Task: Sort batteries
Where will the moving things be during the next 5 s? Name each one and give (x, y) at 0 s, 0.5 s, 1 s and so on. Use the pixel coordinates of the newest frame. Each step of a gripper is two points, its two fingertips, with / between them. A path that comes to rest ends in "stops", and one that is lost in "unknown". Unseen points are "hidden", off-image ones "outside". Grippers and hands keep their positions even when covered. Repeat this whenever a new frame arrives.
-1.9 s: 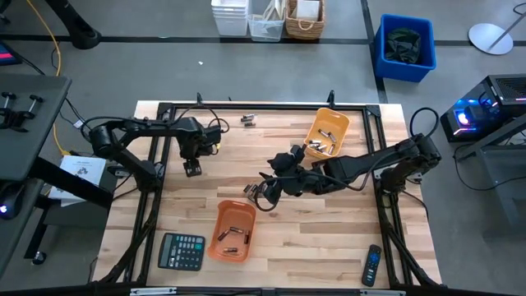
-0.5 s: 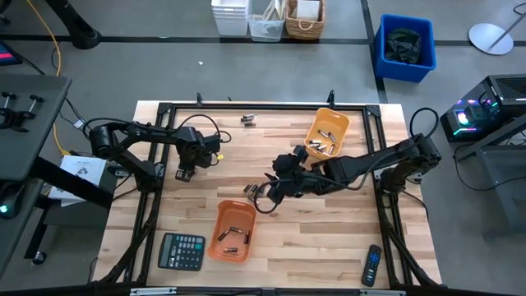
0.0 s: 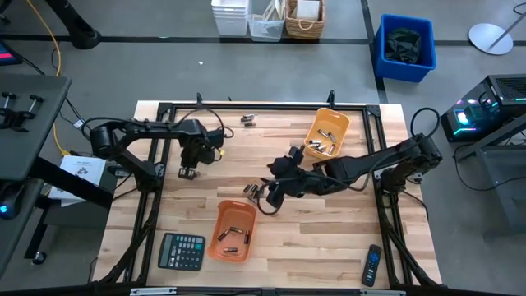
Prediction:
yellow plastic bin: (326, 133) (326, 133) (326, 133) (325, 134) (313, 145) (301, 156) stops
silver battery: hidden hidden (271, 143) (265, 141) (264, 146) (263, 152) (273, 155) (286, 158) (292, 161) stops
robot's left gripper: (189, 164)/(189, 166) (249, 143)/(249, 145) (269, 146)/(269, 147) (264, 144)/(264, 146) (262, 155)/(262, 157) (262, 155)/(262, 157) (266, 153)/(266, 155) (290, 162)/(290, 164) (290, 149)/(290, 161) (233, 147)/(235, 158) (193, 173)/(199, 181)
robot's right gripper: (262, 178)/(268, 166) (278, 140)/(287, 130) (334, 127)/(335, 127) (318, 137)/(318, 137) (302, 148)/(302, 148) (285, 169)/(285, 169) (287, 161)/(287, 161) (320, 138)/(320, 138) (318, 140)/(318, 140) (315, 144)/(315, 144) (315, 145)/(315, 145)

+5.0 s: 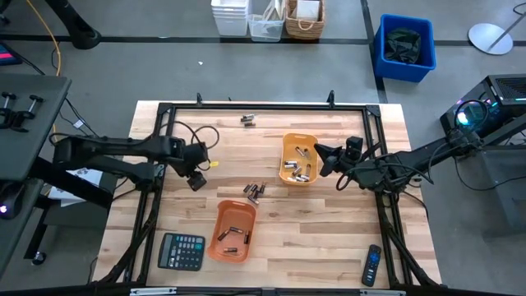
black and copper battery: hidden hidden hidden (191, 159) (191, 159) hidden hidden hidden hidden hidden (243, 238)
robot's left gripper: (193, 173)/(199, 181) (195, 178)/(200, 185) (199, 188)/(199, 189) (214, 211)/(213, 213) (227, 211)/(224, 221) (192, 152)/(197, 163) (189, 153)/(193, 163) (190, 164)/(191, 165) (203, 168)/(204, 170) (217, 222)/(217, 224) (240, 202)/(236, 215)

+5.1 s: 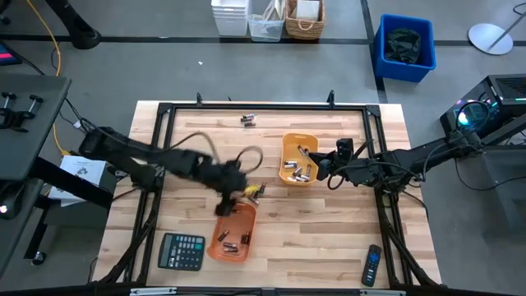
black and copper battery: (247, 188) hidden hidden hidden hidden (233, 219) (235, 222) stops
black and copper battery: (253, 189) (253, 189) hidden (253, 189) (253, 189) (253, 189) hidden hidden (241, 187) hidden hidden
black and copper battery: (256, 194) (256, 194) (256, 194) (256, 194) (256, 194) (256, 194) hidden (251, 194) (249, 193) (244, 191) (238, 191)
robot's left gripper: (246, 189)/(244, 202) (247, 182)/(250, 191) (245, 177)/(247, 183) (246, 162)/(246, 164) (222, 217)/(221, 218) (242, 197)/(240, 208) (258, 176)/(261, 184) (261, 177)/(264, 185) (258, 181)/(262, 189) (251, 164)/(253, 168) (216, 174)/(224, 181)
robot's right gripper: (309, 154)/(309, 154) (309, 154)/(309, 154) (309, 153)/(309, 153) (309, 154)/(309, 154) (310, 156)/(310, 156) (309, 159)/(309, 159) (308, 155)/(308, 155) (301, 162)/(301, 162) stops

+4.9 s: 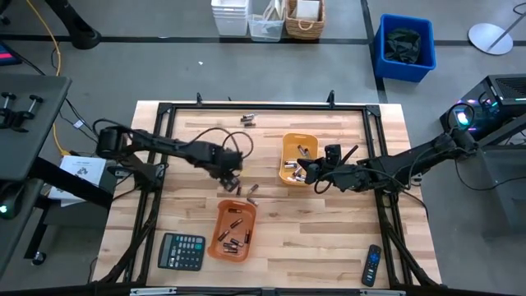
black and copper battery: hidden hidden hidden hidden hidden (230, 220) (232, 225) (231, 215) (232, 210) stops
robot's left gripper: (221, 171)/(228, 178) (215, 179)/(223, 185) (218, 181)/(219, 182) (231, 189)/(231, 190) (235, 213)/(234, 221) (239, 173)/(246, 182) (230, 182)/(238, 190) (232, 184)/(233, 186) (237, 179)/(237, 181) (241, 213)/(239, 219) (251, 175)/(255, 185)

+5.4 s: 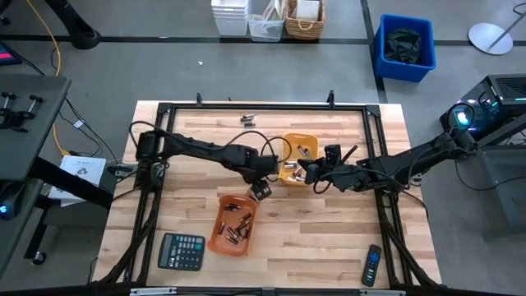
orange plastic bin: (233, 226) (232, 226) (232, 226) (232, 226) (232, 226) (232, 226) (232, 227) (231, 232) (230, 247) stops
black and copper battery: (235, 206) (234, 206) (233, 206) hidden hidden hidden (233, 206) hidden (230, 234) (230, 230) (230, 228)
black and copper battery: (233, 234) (232, 234) (232, 234) (232, 234) (232, 234) (232, 234) (232, 235) (232, 240) (231, 258) stops
black and copper battery: (242, 225) (242, 225) (242, 225) (242, 225) (242, 225) (242, 225) (242, 226) (242, 230) (242, 242) stops
black and copper battery: (231, 209) (230, 209) (230, 210) hidden hidden hidden (230, 210) hidden (226, 238) stops
black and copper battery: (246, 217) (245, 217) (244, 217) (245, 217) (245, 217) (246, 218) (246, 218) (245, 223) (244, 234) stops
black and copper battery: hidden hidden hidden hidden hidden hidden (234, 215) (234, 221) (234, 238) stops
robot's left gripper: (256, 179)/(262, 188) (250, 182)/(253, 189) (257, 171)/(257, 172) (245, 200)/(245, 202) (236, 218)/(235, 222) (249, 178)/(248, 192) (242, 188)/(242, 188) (236, 206)/(236, 206) (248, 202)/(248, 202) (255, 196)/(252, 203) (254, 196)/(251, 202)

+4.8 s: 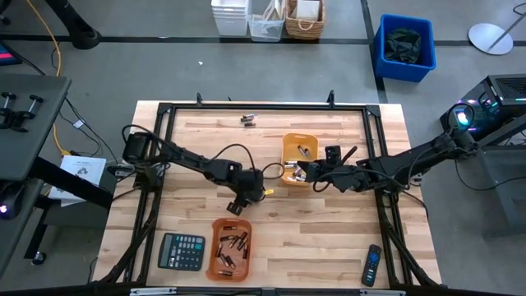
robot's left gripper: (256, 195)/(251, 203) (251, 196)/(251, 198) (255, 177)/(254, 178) (249, 211)/(248, 213) (235, 250)/(235, 252) (229, 239)/(231, 247) (237, 177)/(240, 189) (239, 117)/(244, 125) (249, 120)/(253, 129) (262, 134)/(266, 142) (274, 146)/(277, 154)
robot's right gripper: (298, 163)/(298, 163) (298, 163)/(298, 163) (298, 163)/(298, 163) (297, 168)/(297, 168) (296, 177)/(296, 177) (297, 176)/(297, 176) (297, 167)/(297, 167) (303, 137)/(303, 137) (303, 132)/(303, 132) (302, 134)/(302, 134) (304, 137)/(304, 137)

